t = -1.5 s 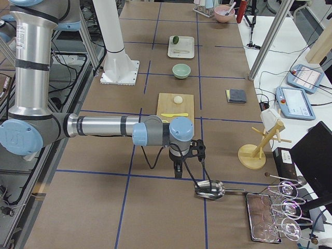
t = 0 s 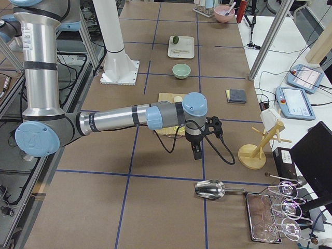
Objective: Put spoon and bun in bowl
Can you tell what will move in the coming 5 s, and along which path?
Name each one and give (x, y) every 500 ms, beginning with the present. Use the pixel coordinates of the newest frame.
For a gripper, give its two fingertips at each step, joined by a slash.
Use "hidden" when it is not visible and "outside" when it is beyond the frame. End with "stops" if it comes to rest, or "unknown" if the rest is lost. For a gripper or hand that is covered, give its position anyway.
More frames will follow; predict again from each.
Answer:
white spoon: (181, 51) (181, 51) (181, 51) (181, 51) (181, 51) (181, 51) (181, 51) (181, 50) (182, 53) (183, 60) (183, 67)
robot's left gripper: outside (199, 1)/(194, 5) (188, 25)/(186, 28) (185, 40)/(185, 44) (183, 48)/(183, 52) (182, 50)/(182, 53) (183, 51)/(182, 54) (183, 51)/(183, 52) (184, 51)/(184, 52) (187, 54)/(188, 55) (183, 65)/(184, 66)
robot's right gripper: (193, 140)/(197, 157) (198, 135)/(201, 152) (196, 137)/(199, 154) (194, 139)/(196, 157) (193, 140)/(195, 157) (192, 141)/(194, 159) (192, 142)/(194, 160) (192, 142)/(194, 160) stops

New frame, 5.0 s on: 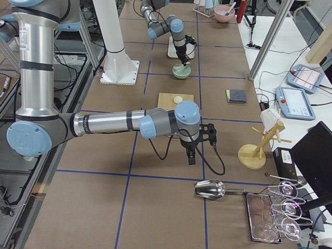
robot's left gripper: (183, 65)/(184, 66) (182, 67)/(183, 68) (180, 63)/(184, 67) (183, 46)/(183, 53) (195, 22)/(191, 29) (201, 4)/(198, 10) outside outside outside stops
robot's right gripper: (190, 144)/(192, 161) (189, 144)/(191, 162) (189, 144)/(192, 161) (193, 136)/(197, 153) (193, 124)/(199, 139) (192, 101)/(197, 114) (191, 87)/(194, 99) (182, 85)/(183, 95) (175, 89)/(177, 98) (176, 94)/(177, 102) (177, 96)/(178, 104)

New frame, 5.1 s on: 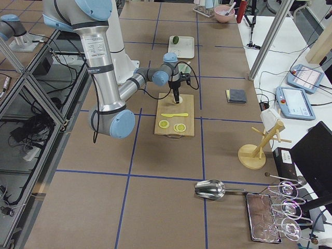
white round bun: (178, 100) (180, 97) (182, 91) (183, 77) (184, 67) hidden hidden hidden (181, 75) stops
robot's right gripper: (177, 96)/(178, 104) (179, 98)/(179, 99) (184, 82)/(184, 83) (185, 67)/(185, 68) (183, 65)/(183, 67) (184, 61)/(183, 68) (196, 66)/(198, 74) (209, 89)/(215, 100) (206, 126)/(212, 140) (188, 153)/(190, 170) (180, 161)/(181, 178)

